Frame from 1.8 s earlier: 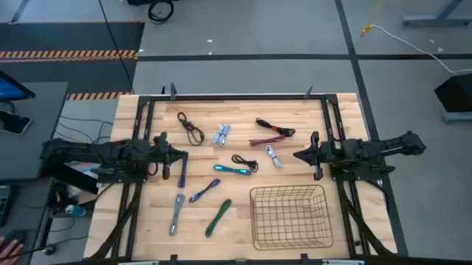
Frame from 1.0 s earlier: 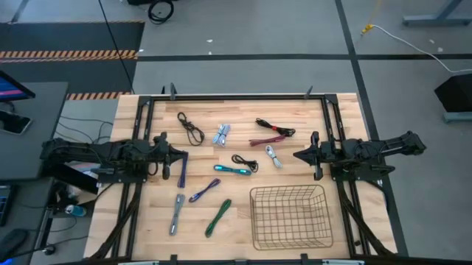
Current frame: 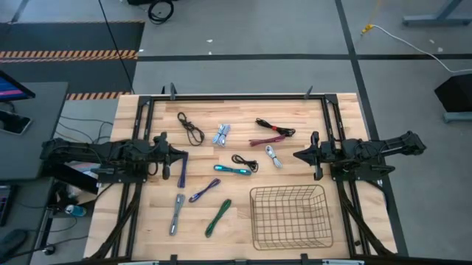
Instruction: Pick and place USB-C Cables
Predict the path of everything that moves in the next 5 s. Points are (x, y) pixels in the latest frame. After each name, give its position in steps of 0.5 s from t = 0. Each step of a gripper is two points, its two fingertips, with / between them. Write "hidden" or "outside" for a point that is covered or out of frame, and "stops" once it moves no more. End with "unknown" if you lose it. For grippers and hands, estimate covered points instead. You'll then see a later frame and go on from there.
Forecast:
robot's left gripper: (187, 154)/(188, 155) (188, 152)/(189, 153) (189, 149)/(189, 150) (185, 140)/(185, 141) (184, 139)/(184, 140) (181, 130)/(181, 131) (178, 122)/(179, 126) (179, 123)/(180, 126) stops
robot's right gripper: (293, 154)/(293, 154) (293, 154)/(293, 154) (293, 154)/(293, 153) (293, 151)/(293, 150) (304, 135)/(304, 135) (322, 125)/(321, 124) (308, 118)/(309, 114) (305, 125)/(309, 121) (301, 129)/(308, 123) (289, 134)/(294, 127) (291, 137)/(296, 129)

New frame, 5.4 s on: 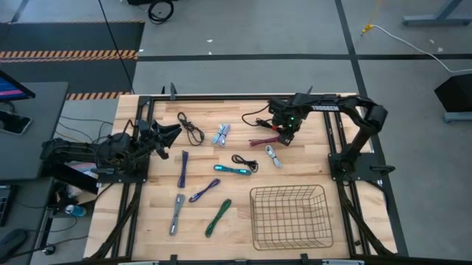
black cable with red tie: (276, 128) (276, 128) (281, 126) (284, 122) (274, 118) (268, 144) (282, 197) (291, 216) (294, 226) stops
robot's left gripper: (181, 125)/(182, 129) (181, 125)/(182, 129) (181, 125)/(182, 129) (181, 125)/(182, 129) (181, 125)/(182, 129) (181, 125)/(182, 129) (181, 125)/(182, 129) (181, 125)/(182, 129) (181, 125)/(182, 129) (187, 130)/(189, 134) (194, 142)/(196, 146)
robot's right gripper: (287, 139)/(291, 132) (288, 136)/(293, 129) (290, 141)/(294, 135) (292, 137)/(292, 136) (278, 128)/(278, 127) (288, 162)/(288, 162) (303, 214)/(303, 214) (319, 229)/(319, 229) (312, 214)/(312, 207) (288, 174)/(290, 167) (274, 137)/(275, 130)

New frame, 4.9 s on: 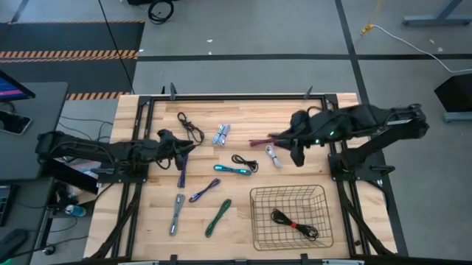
robot's left gripper: (194, 142)/(196, 146) (193, 143)/(196, 147) (189, 146)/(192, 150) (189, 146)/(192, 153) (195, 136)/(198, 145) (202, 131)/(206, 139) (201, 134)/(201, 142) (198, 139)/(200, 148) (199, 140)/(202, 147) (198, 138)/(201, 145) (201, 141)/(202, 142)
robot's right gripper: (274, 143)/(276, 137) (269, 114)/(271, 107) (268, 102)/(270, 95) (268, 104)/(269, 97) (268, 105)/(269, 97) (267, 112)/(268, 104) (277, 118)/(276, 110) (295, 111)/(293, 103) (295, 113)/(293, 104) (296, 118)/(293, 109) (296, 118)/(293, 109)

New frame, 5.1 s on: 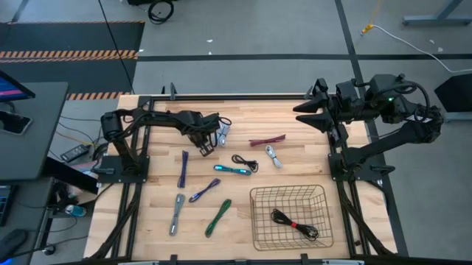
loosely looped dark brown cable: hidden hidden (211, 127) (212, 143) (211, 147) (211, 148) (213, 151) (212, 154) (214, 153) (215, 150) (217, 136)
robot's left gripper: (202, 143)/(202, 143) (209, 140)/(210, 141) (206, 146)/(206, 147) (204, 164)/(203, 165) (203, 168)/(202, 169) (204, 168)/(203, 169) (208, 173)/(207, 174) (208, 175)/(208, 176) (209, 174)/(208, 176) (211, 168)/(207, 179) (212, 153)/(210, 169)
robot's right gripper: (296, 117)/(293, 110) (291, 111)/(291, 111) (272, 118)/(272, 118) (245, 123)/(245, 118) (238, 130)/(240, 115) (226, 146)/(225, 131) (221, 143)/(220, 127) (215, 148)/(213, 133) (215, 149)/(215, 148) (218, 145)/(218, 144) (221, 125)/(221, 124)

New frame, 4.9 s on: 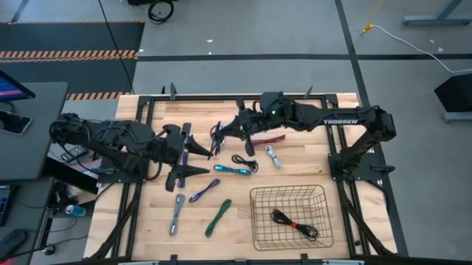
loosely looped dark brown cable: (216, 140) (228, 128) (258, 157) (276, 192) (281, 215) (282, 214) stops
robot's left gripper: (213, 158)/(209, 174) (208, 122)/(212, 136) (202, 104)/(209, 116) (200, 98)/(207, 109) (200, 98)/(207, 109) (201, 100)/(208, 111) (199, 108)/(206, 118) (191, 130)/(200, 136) (171, 165)/(179, 168) (177, 165)/(185, 167) (180, 169)/(188, 172)
robot's right gripper: (219, 130)/(219, 129) (233, 119)/(232, 118) (268, 150)/(268, 149) (292, 188)/(292, 188) (296, 217)/(297, 217) (293, 217)/(297, 213) (274, 182)/(278, 176) (268, 147)/(269, 140) (269, 148)/(270, 140) (269, 150)/(270, 143) (269, 153)/(269, 145)

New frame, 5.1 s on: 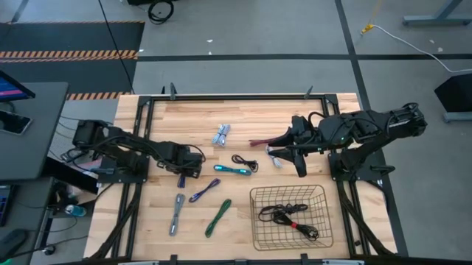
dark purple cable bundle: (183, 169) (184, 170) (201, 153) (219, 136) (222, 137) (230, 133) (243, 124) (255, 115) (279, 128) (288, 176) (291, 205)
robot's left gripper: (180, 170)/(188, 172) (185, 171)/(187, 172) (203, 161)/(204, 162) (221, 138)/(222, 138) (223, 142)/(223, 143) (223, 142)/(224, 143) (227, 141)/(229, 149) (226, 151)/(227, 159) (227, 146)/(229, 153) (227, 137)/(231, 144) (227, 132)/(231, 139)
robot's right gripper: (269, 153)/(269, 145) (269, 154)/(269, 146) (269, 154)/(269, 146) (259, 144)/(261, 135) (231, 138)/(234, 127) (220, 139)/(221, 129) (222, 138)/(222, 136) (252, 110)/(252, 109) (281, 123)/(281, 121) (287, 176)/(287, 174) (285, 202)/(285, 201)

